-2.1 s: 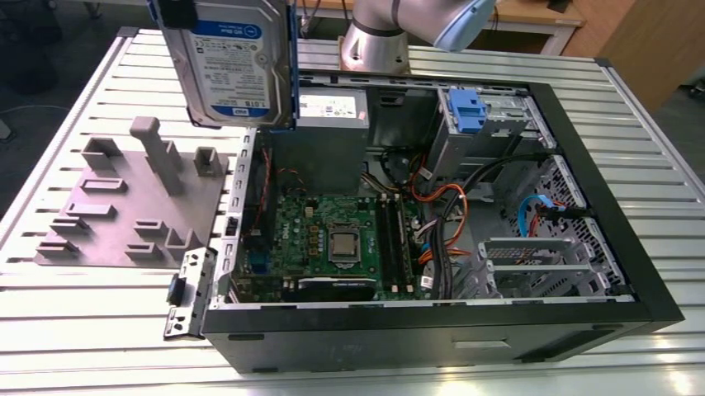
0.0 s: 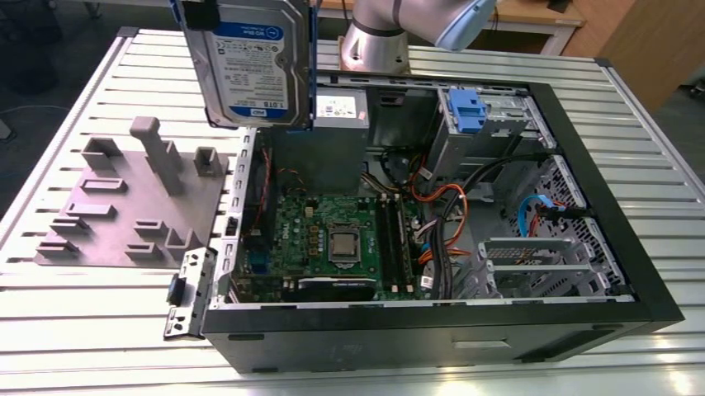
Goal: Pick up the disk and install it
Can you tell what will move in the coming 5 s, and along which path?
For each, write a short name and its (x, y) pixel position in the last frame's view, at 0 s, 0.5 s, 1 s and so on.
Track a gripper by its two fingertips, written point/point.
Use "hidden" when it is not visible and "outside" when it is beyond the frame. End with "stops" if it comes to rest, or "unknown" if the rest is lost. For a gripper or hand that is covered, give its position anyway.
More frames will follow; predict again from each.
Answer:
hard disk in blue caddy: (250, 58) (252, 59) (255, 60) (257, 61) (259, 61) (270, 64) (275, 64) (277, 65) (279, 68) (283, 70) (287, 73)
gripper: (217, 12)/(209, 28) (219, 12)/(211, 28) (219, 12)/(211, 29) (218, 14)/(211, 30) (224, 15)/(216, 31) (238, 16)/(231, 32) (246, 17)/(239, 33) (247, 18)/(241, 35) (247, 24)/(241, 41) (250, 26)/(244, 44) (255, 28)/(249, 45)

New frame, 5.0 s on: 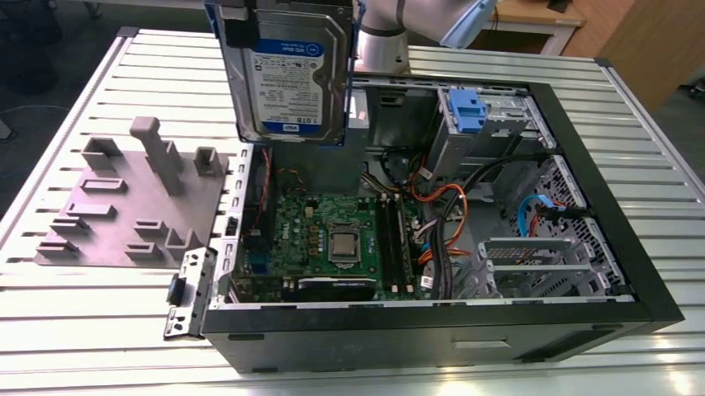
hard disk in blue caddy: (287, 73) (291, 75) (295, 76) (299, 78) (308, 80) (321, 80) (334, 81) (346, 81) (352, 81) stops
gripper: (255, 28)/(249, 45) (258, 29)/(252, 47) (260, 32)/(254, 50) (263, 35)/(257, 53) (278, 37)/(273, 55) (300, 38)/(296, 57) (311, 39)/(308, 58) (316, 40)/(313, 58) (318, 40)/(316, 58) stops

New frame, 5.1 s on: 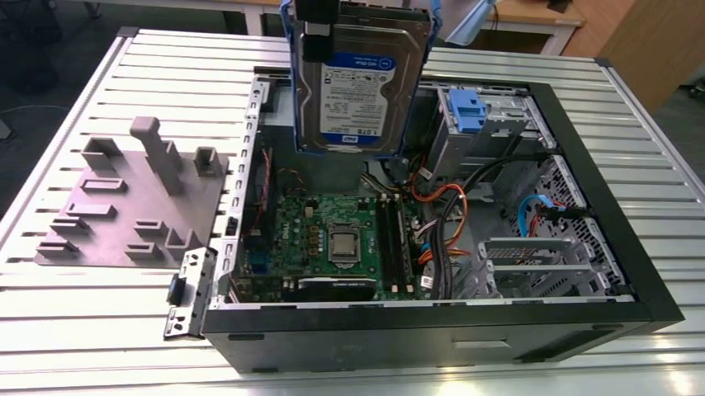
hard disk in blue caddy: (357, 82) (366, 84) (372, 85) (372, 86) (373, 87) (374, 88) (375, 89) (375, 91) stops
gripper: (323, 41)/(321, 59) (331, 42)/(330, 60) (339, 43)/(338, 61) (340, 43)/(339, 61) (340, 44)/(339, 62) (340, 45)/(339, 63) (340, 46)/(339, 64) (340, 46)/(339, 64) (340, 47)/(339, 65) (340, 50)/(339, 69) (340, 54)/(339, 74)

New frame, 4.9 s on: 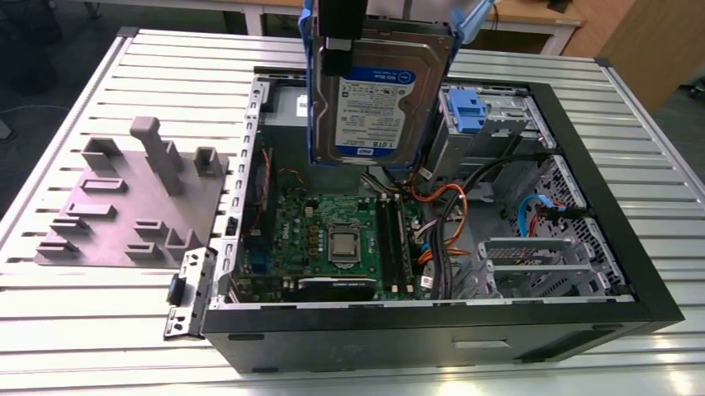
hard disk in blue caddy: (377, 96) (377, 98) (377, 101) (378, 103) (379, 107) (380, 110) (385, 113) (394, 114) (397, 117) stops
gripper: (340, 54)/(339, 73) (341, 57)/(339, 76) (341, 60)/(339, 80) (341, 63)/(340, 83) (341, 66)/(340, 87) (341, 69)/(340, 91) (346, 71)/(346, 93) (356, 72)/(356, 94) (358, 75)/(358, 97) stops

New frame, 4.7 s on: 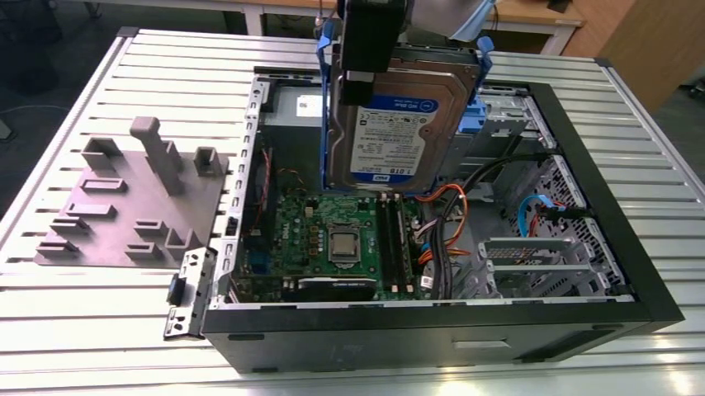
hard disk in blue caddy: (399, 120) (400, 122) (401, 123) (402, 125) (406, 126) (411, 127) (415, 128) stops
gripper: (358, 79)/(358, 101) (358, 80)/(358, 102) (358, 82)/(358, 104) (361, 83)/(361, 106) (370, 84)/(371, 106) (374, 84)/(375, 107) stops

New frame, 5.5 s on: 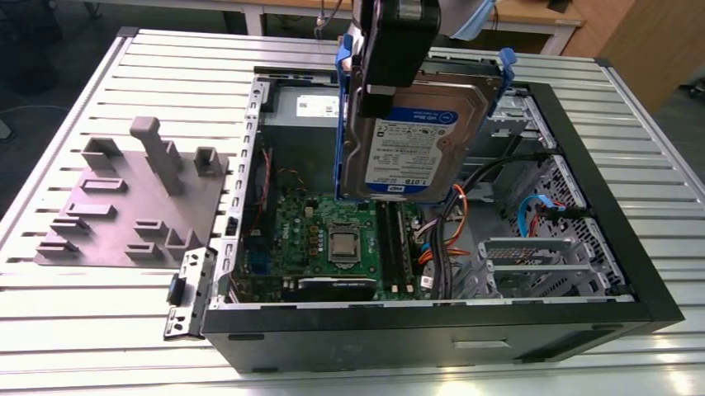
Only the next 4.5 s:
hard disk in blue caddy: (418, 132) (418, 134) (421, 136) (427, 137) (433, 139) (438, 140) (444, 141) (455, 142) stops
gripper: (375, 89)/(376, 113) (375, 91)/(376, 115) (375, 92)/(376, 116) (375, 93)/(376, 116) (376, 95)/(378, 118) (388, 96)/(390, 120) (407, 98)/(410, 122) (415, 99)/(419, 123) stops

